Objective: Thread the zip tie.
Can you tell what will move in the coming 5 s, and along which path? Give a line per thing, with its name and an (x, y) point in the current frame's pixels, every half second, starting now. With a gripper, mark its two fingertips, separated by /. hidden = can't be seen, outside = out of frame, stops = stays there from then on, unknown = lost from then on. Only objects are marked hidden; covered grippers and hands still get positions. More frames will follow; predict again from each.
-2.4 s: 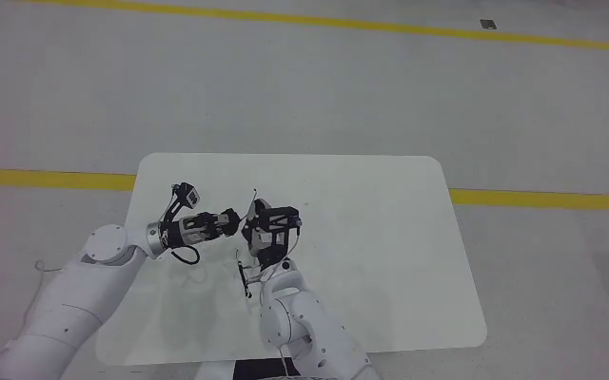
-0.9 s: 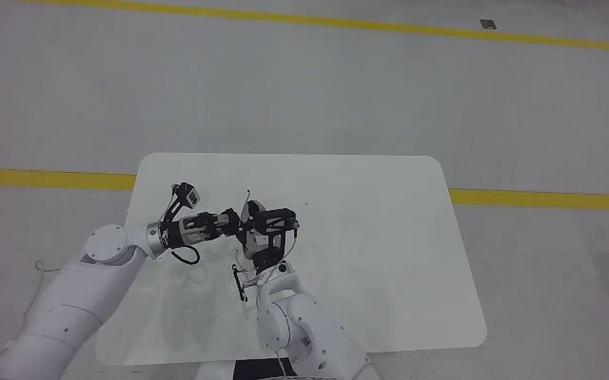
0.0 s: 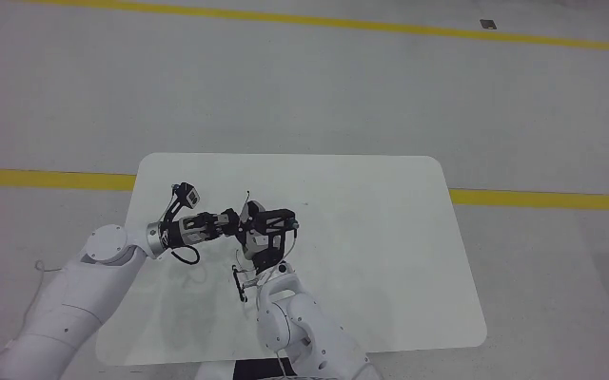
right gripper: (245, 202)/(249, 200) (252, 201)/(256, 199) (251, 201)/(255, 199) (249, 201)/(253, 199) (246, 201)/(250, 199) (248, 202)/(251, 200) (248, 203)/(252, 201) (248, 204)/(252, 202) (247, 206)/(250, 204) (246, 208)/(250, 206) (243, 208)/(269, 204)

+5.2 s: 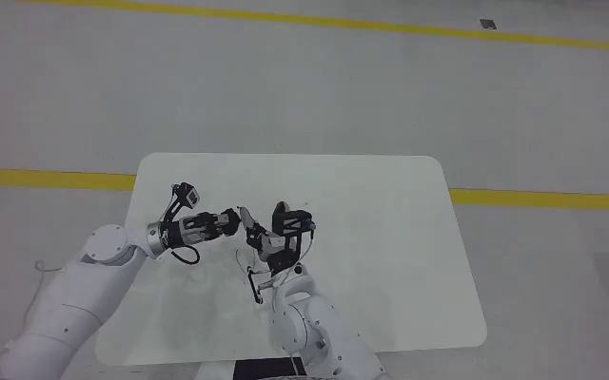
thin black zip tie: (238, 219) (231, 211) (217, 196) (215, 189) (221, 190) (226, 192) (226, 192) (226, 192) (228, 192) (232, 196) (237, 202)
small black plastic part: (229, 222) (223, 218) (212, 209) (211, 205) (217, 205) (222, 205) stops
left gripper: (228, 218)/(227, 225) (221, 213)/(222, 221) (208, 203)/(212, 212) (207, 198)/(211, 207) (213, 199)/(217, 208) (217, 199)/(221, 208) stops
right gripper: (241, 207)/(282, 201) (234, 218)/(286, 201) (226, 229)/(278, 199) (227, 226)/(276, 195) (227, 230)/(271, 194) (230, 220)/(253, 201) (228, 214)/(239, 203) (230, 211)/(238, 204) (234, 208)/(237, 206) (240, 209)/(242, 208) (247, 211)/(249, 210)

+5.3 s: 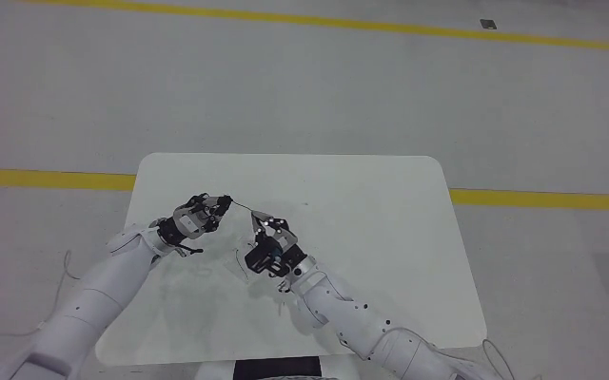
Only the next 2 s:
thin black zip tie: (240, 205) (243, 206) (246, 206) (247, 209) (235, 218)
right gripper: (251, 212)/(253, 211) (255, 211)/(256, 210) (258, 211)/(260, 210) (261, 211)/(263, 210) (280, 204)/(283, 203)

